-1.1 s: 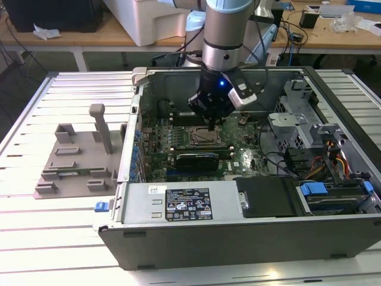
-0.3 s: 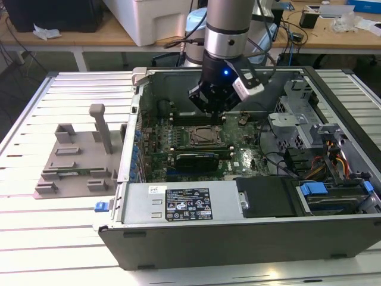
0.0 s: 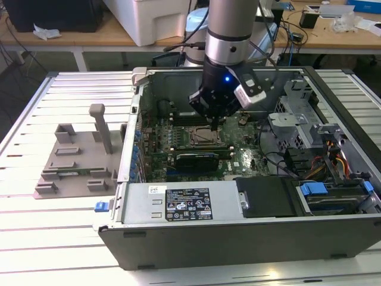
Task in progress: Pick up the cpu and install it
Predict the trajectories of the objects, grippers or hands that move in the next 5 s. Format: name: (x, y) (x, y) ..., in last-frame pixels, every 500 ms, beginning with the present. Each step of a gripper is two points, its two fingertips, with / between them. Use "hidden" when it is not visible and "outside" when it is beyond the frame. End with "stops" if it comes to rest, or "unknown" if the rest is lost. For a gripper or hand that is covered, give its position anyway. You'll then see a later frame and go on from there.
gripper: (214, 127)/(213, 127) (209, 133)/(209, 133) (201, 139)/(201, 139) (195, 145)/(194, 145) (190, 146)/(190, 146) (187, 145)/(186, 145) (187, 144)/(186, 144) (187, 141)/(187, 141) (193, 138)/(193, 138) (201, 137)/(201, 137) (207, 137)/(206, 137)

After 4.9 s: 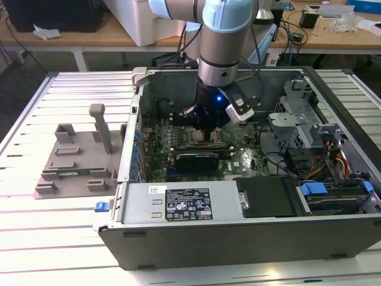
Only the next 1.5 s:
gripper: (206, 137)/(206, 137) (207, 134)/(207, 134) (208, 124)/(207, 124) (208, 119)/(208, 119)

